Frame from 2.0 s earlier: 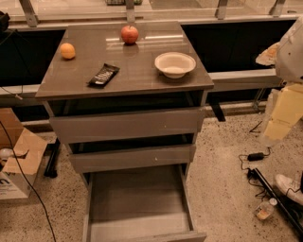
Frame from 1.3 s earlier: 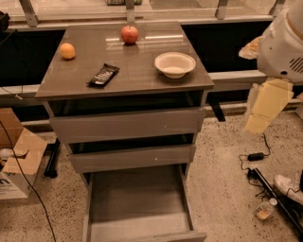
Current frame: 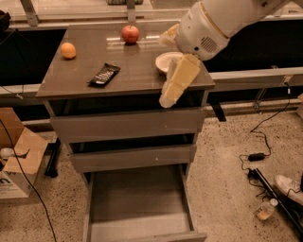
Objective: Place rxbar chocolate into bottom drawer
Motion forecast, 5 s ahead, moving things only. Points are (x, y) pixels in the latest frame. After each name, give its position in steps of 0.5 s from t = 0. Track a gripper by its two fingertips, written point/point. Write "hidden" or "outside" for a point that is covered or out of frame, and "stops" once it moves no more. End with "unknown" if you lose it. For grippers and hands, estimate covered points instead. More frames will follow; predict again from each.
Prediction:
gripper with yellow fingers: (165, 104)/(160, 40) (159, 102)/(156, 39) (144, 96)/(144, 38) (125, 90)/(128, 39) (112, 88)/(116, 42) (101, 88)/(106, 46) (96, 88)/(102, 50) (98, 89)/(105, 53) (99, 87)/(105, 60) (98, 86)/(102, 67) (98, 85)/(101, 68)

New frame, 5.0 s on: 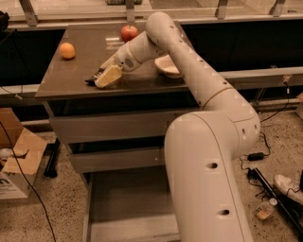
black chocolate rxbar: (101, 75) (109, 59) (112, 45) (135, 94) (153, 152) (151, 158) (147, 162) (144, 174) (142, 188) (141, 190) (140, 197)
gripper with yellow fingers: (98, 85)/(101, 68) (105, 71)/(108, 49) (107, 59)/(111, 28) (131, 108)/(131, 77) (151, 164)/(149, 135) (149, 171)/(147, 143) (144, 173)/(144, 147) (141, 184)/(142, 161) (140, 198)/(141, 177) (139, 199)/(141, 179) (137, 205)/(141, 186)

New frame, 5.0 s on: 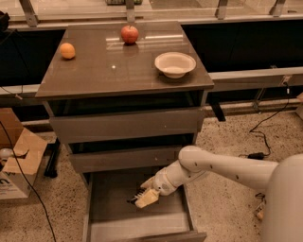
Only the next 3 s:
black chocolate rxbar: (140, 197) (140, 203) (137, 207) (132, 210) (127, 213) stops
gripper with yellow fingers: (137, 205)/(141, 186) (139, 210)/(141, 193) (136, 214)/(139, 198) (131, 216)/(135, 202) (125, 219)/(131, 206) stops

